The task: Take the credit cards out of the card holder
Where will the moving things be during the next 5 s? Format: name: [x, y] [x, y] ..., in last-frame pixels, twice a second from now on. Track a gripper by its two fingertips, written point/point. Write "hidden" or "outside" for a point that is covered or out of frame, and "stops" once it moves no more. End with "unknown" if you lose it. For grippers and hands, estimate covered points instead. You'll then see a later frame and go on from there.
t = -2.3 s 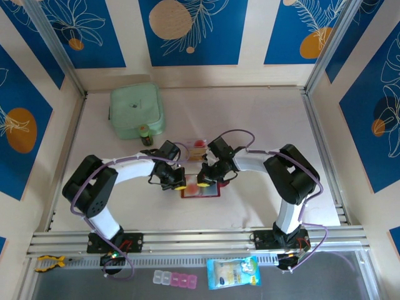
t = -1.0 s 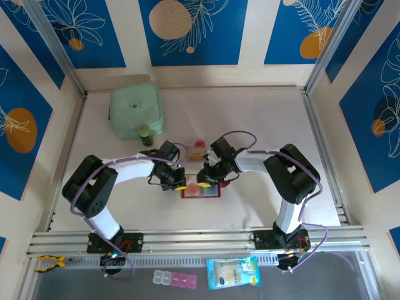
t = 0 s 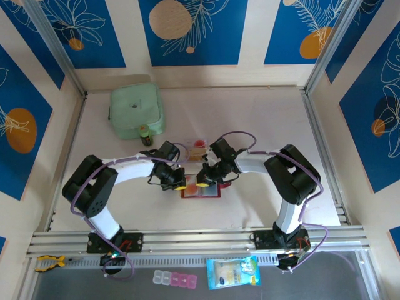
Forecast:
red and white credit card: [193, 186] [196, 186] [203, 186] [204, 186] [202, 187] [201, 186] [201, 176] [201, 159] [201, 146] [199, 145] [197, 145]
robot's left gripper: [184, 186]/[185, 186] [184, 186]/[184, 186] [183, 186]/[184, 186] [182, 188]/[183, 188] [181, 189]/[181, 189] [181, 190]/[181, 190] [180, 187]/[181, 187] [177, 182]/[178, 182] [174, 178]/[174, 178] [171, 176]/[172, 176] [167, 176]/[168, 175]
robot's right gripper: [199, 180]/[200, 180] [203, 178]/[203, 179] [211, 178]/[211, 178] [210, 176]/[210, 176] [207, 179]/[208, 179] [206, 180]/[206, 180] [208, 172]/[208, 172] [210, 157]/[210, 157] [209, 135]/[209, 135] stops

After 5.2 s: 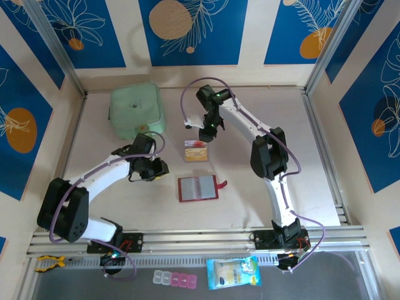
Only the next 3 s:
robot's left gripper: [161, 174]/[166, 171] [135, 162]/[157, 156] [110, 152]/[133, 150] [109, 153]/[131, 151] [114, 142]/[137, 142] stops
robot's right gripper: [209, 136]/[209, 131] [218, 139]/[229, 122] [247, 141]/[267, 134] [257, 137]/[277, 137] stops

